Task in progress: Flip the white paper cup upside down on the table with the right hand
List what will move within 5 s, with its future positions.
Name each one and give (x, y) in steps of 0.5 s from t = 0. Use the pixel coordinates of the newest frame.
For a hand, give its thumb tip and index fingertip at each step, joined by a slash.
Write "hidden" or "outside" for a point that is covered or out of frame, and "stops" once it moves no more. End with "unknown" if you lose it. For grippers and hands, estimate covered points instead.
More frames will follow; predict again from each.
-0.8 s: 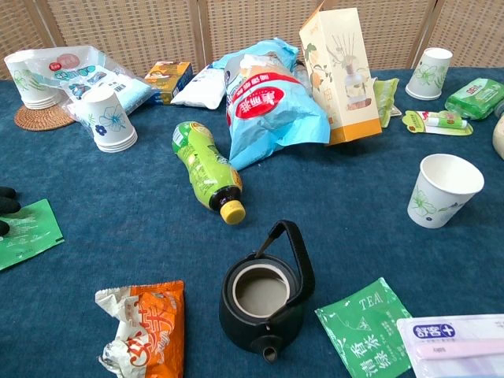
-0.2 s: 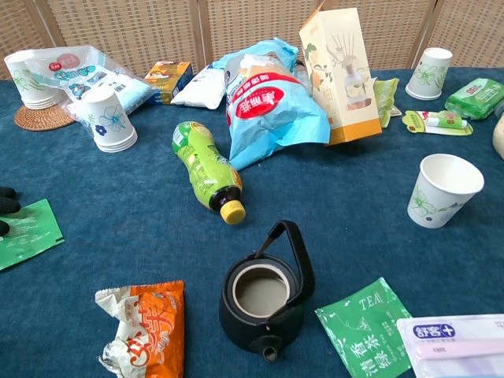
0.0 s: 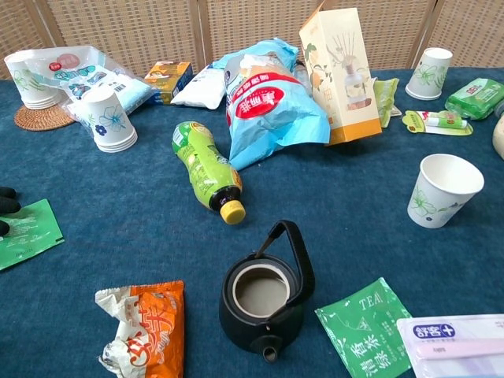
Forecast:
white paper cup with floral print: (443, 191) (443, 191) (443, 191) (444, 191) (449, 191) (457, 181) (429, 191) (397, 189) (386, 177) stops
right robot hand: outside (484, 209)/(450, 120) (472, 210)/(436, 131) (459, 213)/(435, 155) (458, 211)/(437, 157) (468, 207)/(440, 154) (452, 212)/(411, 141) (436, 215)/(394, 138) (443, 199)/(408, 138) (441, 192)/(412, 141) (429, 194)/(404, 147)

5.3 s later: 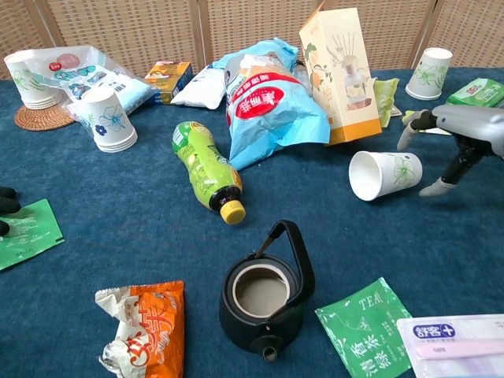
white paper cup with floral print: (384, 175) (387, 178) (395, 172) (404, 158) (402, 152) (406, 143) (409, 148) (408, 163) (405, 179) (406, 184) (406, 184)
right robot hand: (421, 193)/(399, 149) (415, 192)/(401, 156) (420, 180)/(407, 147) (429, 165)/(412, 128) (427, 158)/(407, 122) (432, 147)/(410, 114) (434, 148)/(407, 123) (434, 159)/(387, 123) (441, 152)/(369, 97) (449, 135)/(376, 77) outside

